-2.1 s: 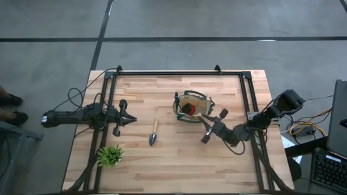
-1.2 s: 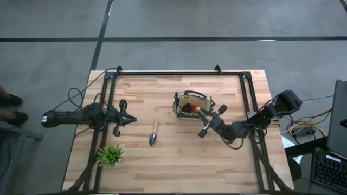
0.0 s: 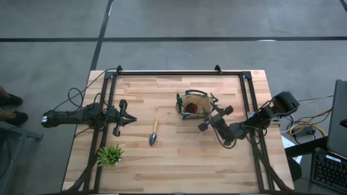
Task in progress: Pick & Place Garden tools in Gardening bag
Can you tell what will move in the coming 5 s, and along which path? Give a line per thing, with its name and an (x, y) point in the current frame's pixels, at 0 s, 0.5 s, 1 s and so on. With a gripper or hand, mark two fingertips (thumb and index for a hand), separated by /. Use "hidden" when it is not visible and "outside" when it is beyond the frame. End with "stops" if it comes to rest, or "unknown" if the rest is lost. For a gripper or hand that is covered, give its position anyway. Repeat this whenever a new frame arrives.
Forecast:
robot's left gripper: (137, 119)/(136, 121) (137, 119)/(136, 121) (137, 119)/(136, 121) (137, 119)/(136, 121) (137, 119)/(136, 121) (137, 119)/(136, 121) (137, 119)/(136, 121) (137, 118)/(137, 119) (133, 99)/(133, 100) (146, 103)/(147, 104) (155, 111)/(161, 114)
robot's right gripper: (203, 107)/(210, 103) (201, 112)/(206, 108) (199, 107)/(202, 104) (198, 108)/(201, 106) (207, 127)/(208, 125) (217, 135)/(217, 135) (223, 137)/(223, 137) (227, 139)/(227, 139) (232, 140)/(232, 140) (226, 129)/(226, 129) (223, 116)/(223, 116)

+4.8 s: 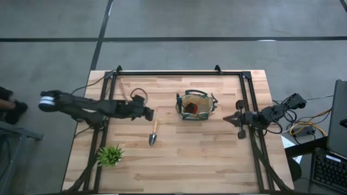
wooden-handled metal trowel: (154, 132) (154, 132) (154, 132) (154, 131) (162, 128) (178, 125) (184, 121) (191, 114) (193, 109) stops
human hand: outside outside outside outside outside (12, 31)/(20, 30) outside (40, 38)/(46, 40) (36, 61)/(42, 63) (20, 73)/(28, 74) outside
robot's left gripper: (151, 108)/(154, 109) (157, 114)/(164, 118) (156, 120)/(163, 124) (158, 121)/(161, 123) (170, 120)/(172, 121) (184, 113)/(185, 115) (189, 112)/(191, 114) (196, 105)/(198, 107) (196, 96)/(199, 98) (198, 100)/(200, 102) (194, 97)/(197, 100)

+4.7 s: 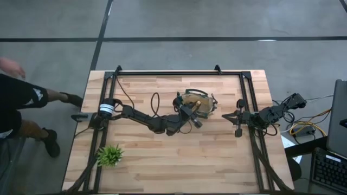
robot's left gripper: (197, 100)/(200, 102) (193, 97)/(197, 100) (190, 98)/(194, 101) (186, 117)/(187, 122) (157, 109)/(157, 113) (147, 117)/(146, 121) (141, 116)/(140, 120) (136, 113)/(135, 117) stops

